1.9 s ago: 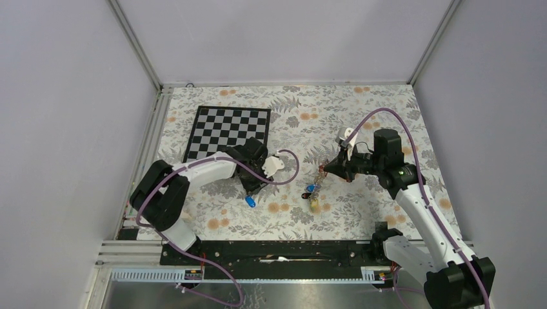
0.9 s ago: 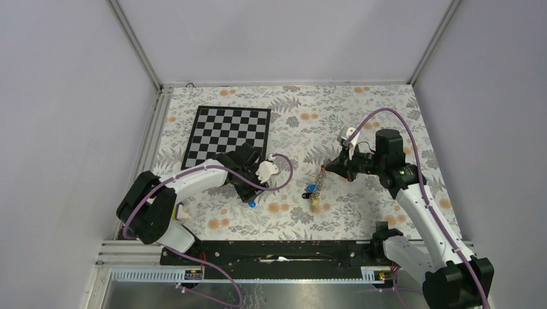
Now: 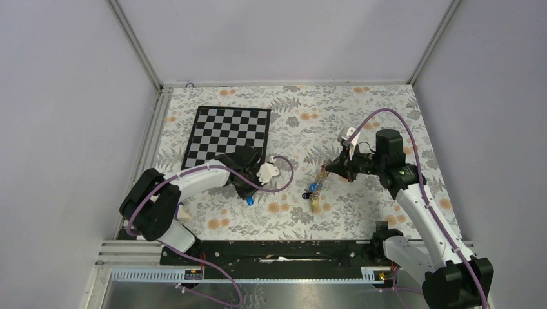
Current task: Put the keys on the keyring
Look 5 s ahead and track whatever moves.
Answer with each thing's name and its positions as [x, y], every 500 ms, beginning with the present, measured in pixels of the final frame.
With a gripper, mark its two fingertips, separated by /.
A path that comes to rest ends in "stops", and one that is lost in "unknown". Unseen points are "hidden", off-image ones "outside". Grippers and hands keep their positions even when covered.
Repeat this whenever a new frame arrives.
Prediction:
large keyring with keys: [316, 188] [317, 188] [317, 188] [317, 188] [316, 186] [311, 179] [308, 183] [305, 190] [304, 196] [303, 198] [303, 200]
key with blue tag: [249, 200] [249, 198] [250, 198] hidden [273, 164] hidden hidden [291, 161] hidden hidden hidden
robot's left gripper: [250, 195]/[251, 197] [252, 194]/[252, 194] [254, 192]/[254, 192] [258, 188]/[258, 188] [269, 170]/[269, 170] [284, 149]/[284, 149] [290, 151]/[290, 151] [296, 156]/[296, 156] [292, 163]/[292, 163] [293, 174]/[293, 174] [296, 178]/[296, 178]
robot's right gripper: [326, 167]/[326, 167] [326, 167]/[326, 167] [327, 167]/[327, 167] [327, 167]/[327, 167] [324, 168]/[324, 168] [317, 158]/[317, 158] [310, 167]/[310, 167] [306, 176]/[306, 176] [306, 181]/[306, 181] [305, 184]/[305, 184] [304, 186]/[304, 186]

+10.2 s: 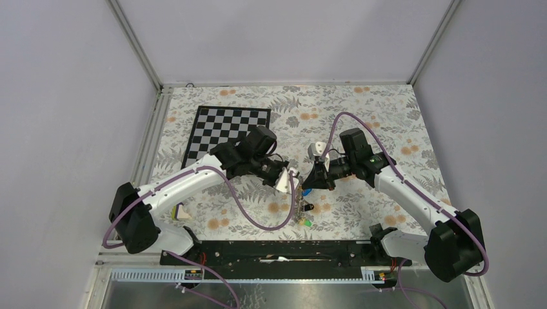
robot's right gripper: [301, 187]/[301, 187] [302, 186]/[302, 186] [302, 186]/[302, 186] [301, 186]/[301, 186] [301, 186]/[301, 186] [302, 185]/[302, 185] [302, 185]/[302, 185] [302, 185]/[302, 185] [303, 183]/[303, 183] [303, 180]/[303, 180] [302, 174]/[302, 174]

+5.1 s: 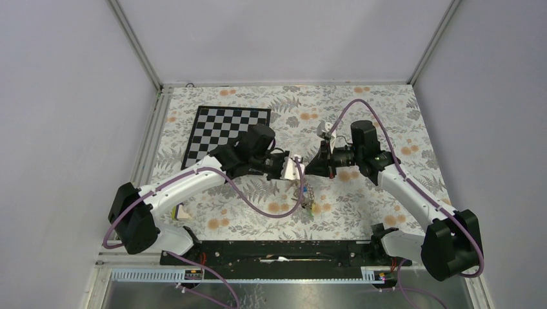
large keyring with keys: [305, 191] [304, 185] [304, 182] [305, 180] [306, 179] [305, 176] [303, 175] [300, 179] [302, 183] stops
robot's left gripper: [298, 175]/[298, 175] [298, 169]/[298, 170] [299, 168]/[299, 168] [299, 166]/[299, 166] [299, 165]/[299, 165] [299, 166]/[299, 166] [299, 170]/[298, 176] [294, 151]/[294, 165] [298, 159]/[298, 171] [303, 164]/[302, 170] [304, 166]/[304, 167]
robot's right gripper: [302, 172]/[302, 172] [303, 166]/[303, 166] [303, 163]/[303, 163] [304, 160]/[304, 160] [304, 157]/[304, 157] [304, 157]/[304, 157] [305, 154]/[305, 154] [304, 159]/[304, 159] [305, 165]/[305, 165] stops

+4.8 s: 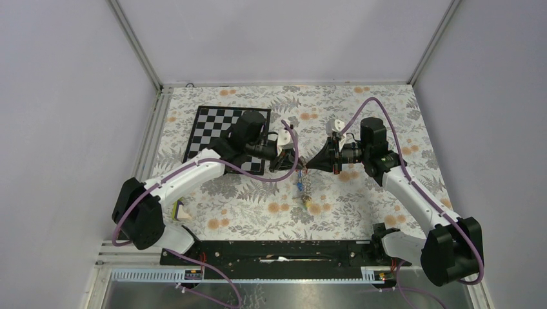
key with blue tag: [300, 183] [302, 183] [300, 178] [297, 173] [301, 178] [304, 184] [306, 186] [303, 186] [296, 180] [296, 180] [296, 168]
robot's left gripper: [304, 166]/[303, 167] [304, 166]/[304, 167] [301, 164]/[301, 164] [298, 170]/[298, 170] [300, 171]/[300, 171] [302, 171]/[302, 171] [302, 171]/[302, 171] [301, 168]/[301, 171] [296, 151]/[297, 164] [299, 154]/[299, 160] [299, 158]/[299, 159]
robot's right gripper: [306, 165]/[306, 165] [306, 165]/[306, 165] [307, 166]/[308, 157] [305, 167]/[306, 156] [304, 170]/[303, 162] [302, 169]/[302, 167] [302, 170]/[302, 168] [302, 168]/[302, 168] [300, 156]/[300, 156] stops

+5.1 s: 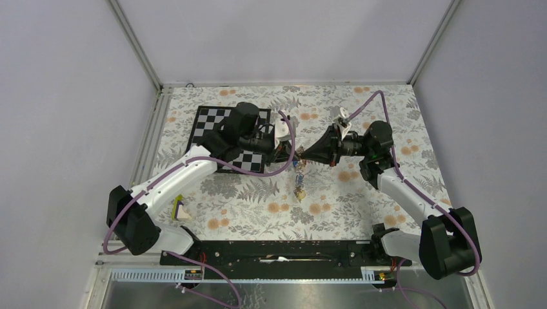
key with blue tag: [296, 166] [287, 169] [290, 175] [292, 182] [294, 181] [295, 177] [294, 178] [298, 173] [298, 171] [298, 177] [302, 178]
robot's left gripper: [299, 158]/[299, 159] [293, 166]/[293, 166] [297, 166]/[297, 166] [297, 167]/[297, 167] [293, 154]/[294, 164] [294, 146]/[295, 158] [296, 155]/[296, 157] [296, 160]/[296, 160] [299, 160]/[299, 164] [298, 156]/[299, 165] [301, 161]/[301, 161]
robot's right gripper: [300, 155]/[300, 155] [303, 164]/[304, 154] [299, 169]/[299, 161] [298, 165]/[298, 163] [298, 158]/[298, 158] stops

